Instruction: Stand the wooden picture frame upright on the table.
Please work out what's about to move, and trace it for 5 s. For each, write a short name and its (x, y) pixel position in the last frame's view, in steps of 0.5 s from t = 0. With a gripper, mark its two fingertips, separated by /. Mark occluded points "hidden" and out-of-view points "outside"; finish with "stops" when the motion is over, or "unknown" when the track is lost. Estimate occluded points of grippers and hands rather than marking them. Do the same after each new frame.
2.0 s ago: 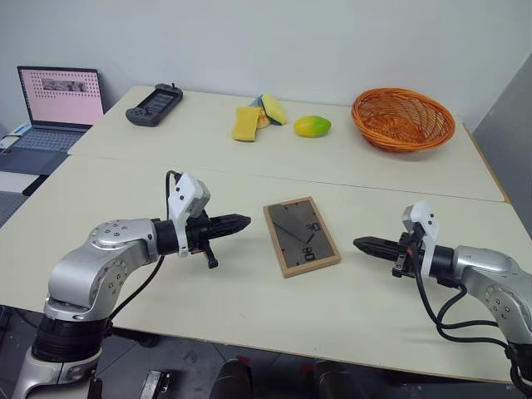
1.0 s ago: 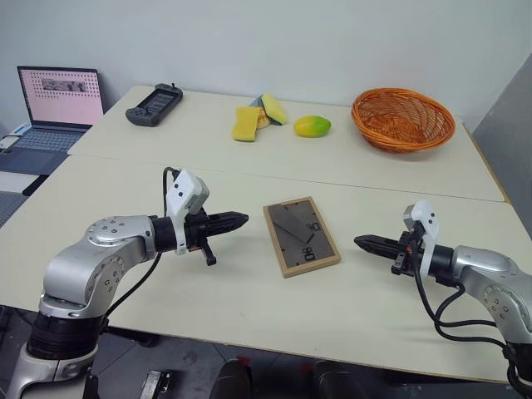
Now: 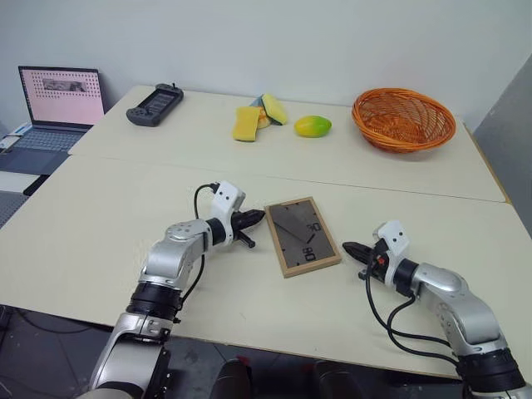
wooden picture frame: (302, 236) (304, 235) (307, 234) (301, 234) (301, 234) (299, 233) (299, 233) (296, 232) (293, 232) (289, 231) (285, 230)
left gripper: (265, 214)/(264, 212) (269, 216)/(269, 214) (274, 213)/(273, 211) (276, 209)/(275, 207) (260, 219)/(258, 221) (274, 236)/(269, 239) (274, 244)/(268, 248) (274, 246)/(264, 254) (274, 249)/(260, 259) (265, 251)/(250, 261) (253, 251)/(238, 262)
right gripper: (343, 245)/(344, 244) (337, 244)/(338, 242) (351, 251)/(352, 249) (332, 258)/(333, 256) (343, 251)/(344, 249) (338, 248)/(339, 246) (334, 244)/(336, 243) (328, 245)/(330, 243) (322, 245)/(324, 244) stops

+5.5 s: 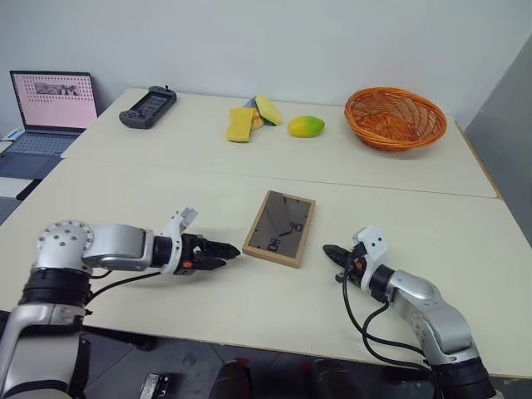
wooden picture frame: (280, 229) (283, 229) (283, 229) (282, 229) (282, 229) (281, 228) (282, 225) (285, 224) (288, 223) (289, 172) (298, 172)
left gripper: (240, 252)/(226, 263) (250, 243)/(236, 251) (261, 239)/(248, 245) (263, 239)/(250, 244) (263, 239)/(251, 245) (266, 237)/(255, 243) (268, 236)/(258, 240) (268, 234)/(258, 238) (269, 232)/(260, 236) (268, 190)/(260, 191) (266, 199)/(263, 189)
right gripper: (322, 248)/(324, 245) (319, 249)/(320, 247) (314, 251)/(315, 250) (312, 250)/(313, 248) (309, 246)/(311, 244) (308, 243)/(310, 241) (305, 242)/(307, 240) (307, 242)/(309, 240) (312, 241)/(313, 239) (346, 234)/(347, 233) (361, 199)/(362, 196)

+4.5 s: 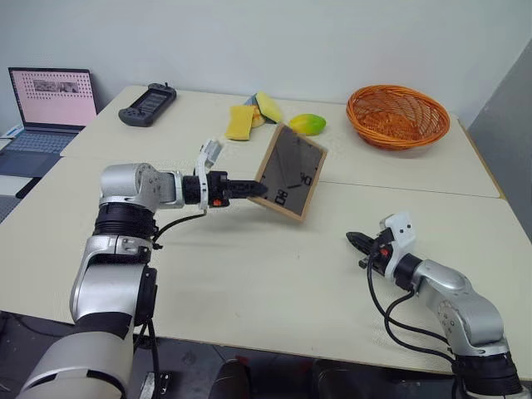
wooden picture frame: (289, 172) (298, 172) (302, 169) (304, 168) (295, 160) (302, 155) (293, 159) (308, 189) (302, 200) stops
left gripper: (268, 190)/(260, 191) (266, 199)/(263, 189) (270, 198)/(266, 187) (274, 197)/(268, 186) (265, 188)/(260, 179) (272, 184)/(266, 174) (265, 185)/(258, 181) (278, 204)/(269, 205) (273, 213)/(262, 214) (276, 213)/(265, 214) (278, 211)/(266, 213)
right gripper: (346, 234)/(347, 233) (361, 199)/(362, 196) (332, 181)/(339, 174) (311, 171)/(322, 161) (305, 172)/(318, 163) (318, 173)/(329, 162) (364, 188)/(375, 174) (341, 203)/(350, 177) (340, 199)/(348, 175) (334, 200)/(340, 176) (335, 199)/(339, 178)

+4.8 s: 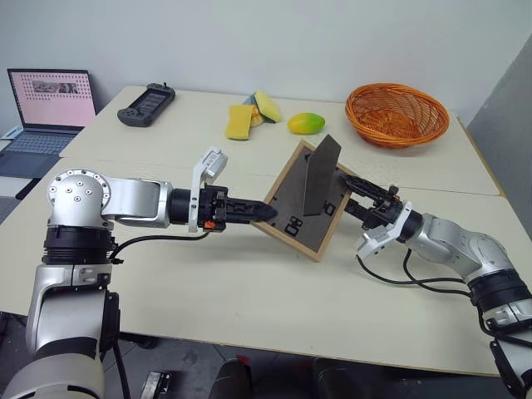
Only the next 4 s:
wooden picture frame: (306, 200) (306, 200) (306, 201) (301, 186) (288, 165) (277, 185) (267, 204) (263, 211) (262, 214)
left gripper: (278, 213)/(266, 214) (280, 209)/(267, 213) (273, 199)/(260, 205) (261, 201)/(245, 197) (250, 224)/(233, 205) (235, 236)/(217, 215) (219, 248)/(200, 224) (224, 238)/(204, 215) (227, 229)/(207, 206)
right gripper: (335, 199)/(340, 177) (334, 198)/(337, 180) (334, 197)/(335, 182) (326, 196)/(330, 181) (300, 202)/(311, 189) (285, 220)/(295, 210) (270, 239)/(279, 230) (270, 244)/(279, 234) (269, 246)/(279, 236)

